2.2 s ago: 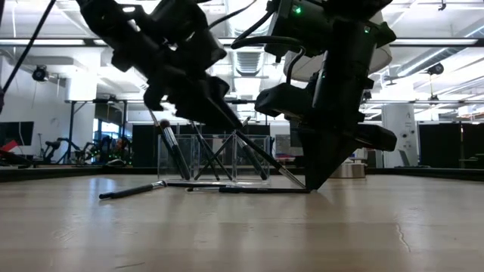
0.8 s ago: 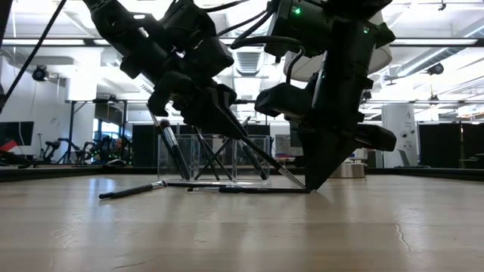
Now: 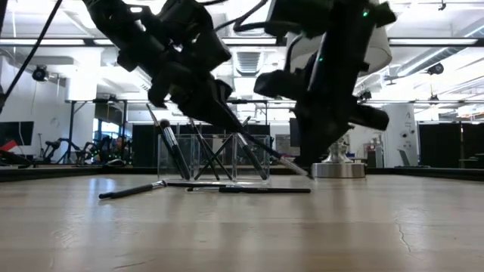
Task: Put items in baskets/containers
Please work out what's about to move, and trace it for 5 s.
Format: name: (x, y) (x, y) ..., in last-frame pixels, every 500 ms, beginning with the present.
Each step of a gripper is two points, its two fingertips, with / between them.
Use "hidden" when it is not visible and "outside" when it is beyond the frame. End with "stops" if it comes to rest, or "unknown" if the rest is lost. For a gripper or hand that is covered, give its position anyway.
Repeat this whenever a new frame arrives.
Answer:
black makeup brush with silver ferrule: (275, 154) (267, 115) (248, 73) (228, 54) (221, 50) (220, 40) (220, 20) (221, 11) hidden hidden hidden
robot's left gripper: (237, 129)/(236, 129) (233, 91)/(233, 91) (212, 59)/(212, 59) (195, 41)/(195, 41) (190, 39)/(190, 39) (188, 35)/(188, 35) (191, 8)/(191, 8) (188, 1)/(188, 1) outside outside outside
robot's right gripper: (305, 167)/(306, 167) (296, 108)/(297, 108) (297, 63)/(298, 63) (296, 62)/(296, 62) stops

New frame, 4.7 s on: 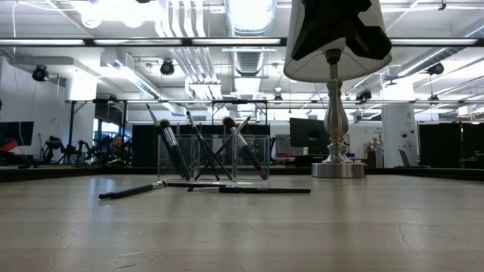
robot's right gripper: (293, 59)/(293, 60) (293, 59)/(293, 60) (293, 59)/(293, 60) (293, 59)/(293, 60) (293, 59)/(293, 60) (293, 59)/(293, 60) (292, 59)/(292, 60) (262, 13)/(262, 13) outside outside outside

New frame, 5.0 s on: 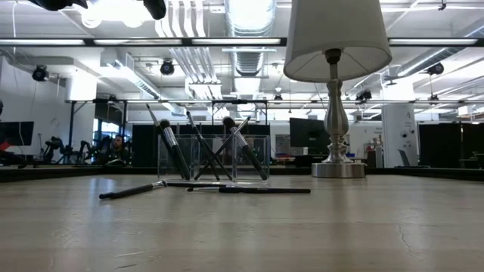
black makeup brush with silver ferrule: hidden hidden hidden hidden hidden hidden (217, 118) (216, 115) (224, 127) (224, 138) (219, 143)
robot's left gripper: outside outside outside (195, 7)/outside (177, 49)/(179, 33) (167, 61)/(169, 45) (158, 62)/(161, 46) (154, 61)/(156, 45) (154, 62)/(156, 46) (153, 65)/(156, 49) (144, 71)/(148, 55)
robot's right gripper: outside outside outside outside outside (221, 70)/(222, 71) (215, 122)/(217, 122) (216, 91)/(218, 92) (216, 120)/(218, 121) (219, 135)/(225, 137) (216, 98)/(231, 103)

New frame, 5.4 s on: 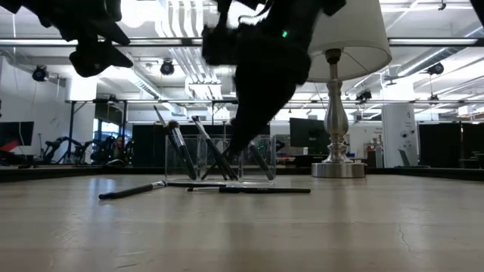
black makeup brush with silver ferrule: (215, 147) (215, 147) (215, 147) (215, 147) (215, 147) (215, 147) (215, 147) (215, 147) (221, 147) (226, 147) (226, 146)
long black makeup brush: (249, 190) (249, 190) (252, 192) (237, 153) (217, 104) (203, 67) (211, 79) (218, 91) (223, 118) (226, 138) (228, 142)
clear acrylic brush organizer: (220, 159) (220, 159) (220, 159) (220, 159) (220, 159) (220, 159) (220, 159) (220, 159) (226, 159) (232, 159) (235, 159)
robot's left gripper: (130, 65)/(129, 45) (124, 77)/(123, 58) (126, 101)/(123, 79) (132, 126)/(123, 109) (141, 132)/(133, 119) (152, 69)/(148, 50) (153, 33)/(152, 14) (155, 42)/(156, 24) (156, 46)/(157, 28) (152, 62)/(152, 46) (110, 125)/(107, 109)
robot's right gripper: (233, 150)/(235, 149) (213, 173)/(219, 169) (224, 201)/(225, 199) (204, 188)/(205, 188) (186, 136)/(186, 137) (194, 56)/(195, 56) (216, 85)/(216, 85) (222, 95)/(222, 96) (202, 109)/(202, 110) (209, 116)/(214, 117) (230, 97)/(239, 102)

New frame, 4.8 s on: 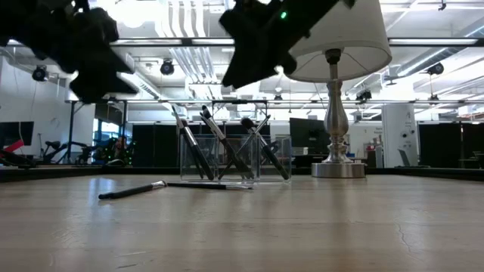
flat-tipped black makeup brush: (209, 186) (209, 186) (208, 186) (209, 186) (217, 187) (230, 190) (217, 198) (212, 206) (235, 212) (231, 203) (231, 183)
slim dark makeup brush: (132, 190) (132, 190) (132, 190) (121, 191) (75, 191) (66, 191) stops
slim dark makeup brush: (138, 190) (138, 190) (138, 190) (134, 191) (117, 193) (119, 193) stops
robot's left gripper: (135, 89)/(133, 72) (111, 145)/(109, 133) (112, 142)/(111, 130) (113, 143)/(111, 132) (115, 141)/(113, 130) (135, 108)/(125, 90) (135, 111)/(118, 92) (164, 132)/(142, 115) (158, 176)/(127, 166) (185, 175)/(151, 166) (190, 195)/(160, 192)
robot's right gripper: (223, 88)/(232, 89) (225, 151)/(234, 151) (223, 190)/(231, 186) (232, 201)/(233, 200) (247, 187)/(247, 187) (257, 122)/(257, 121) (224, 141)/(224, 141) (225, 187)/(233, 185) (219, 250)/(232, 231) (238, 230)/(239, 229) (238, 196)/(239, 195)

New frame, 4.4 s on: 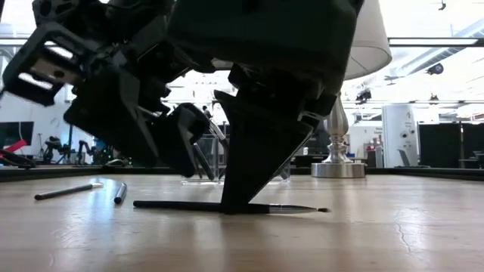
flat-tipped black makeup brush: (231, 207) (231, 187) (231, 167) (228, 127) (225, 87) (223, 63) hidden hidden hidden hidden hidden
robot's left gripper: (183, 169)/(149, 158) (186, 195)/(154, 189) (195, 198)/(169, 198) (195, 191)/(192, 191) (224, 150)/(224, 150) (227, 12)/(227, 12) outside outside outside outside outside
robot's right gripper: (238, 231)/(239, 230) (237, 201)/(237, 200) (229, 169)/(229, 169) (228, 163)/(228, 163) (287, 56)/(291, 58) outside outside outside outside outside outside

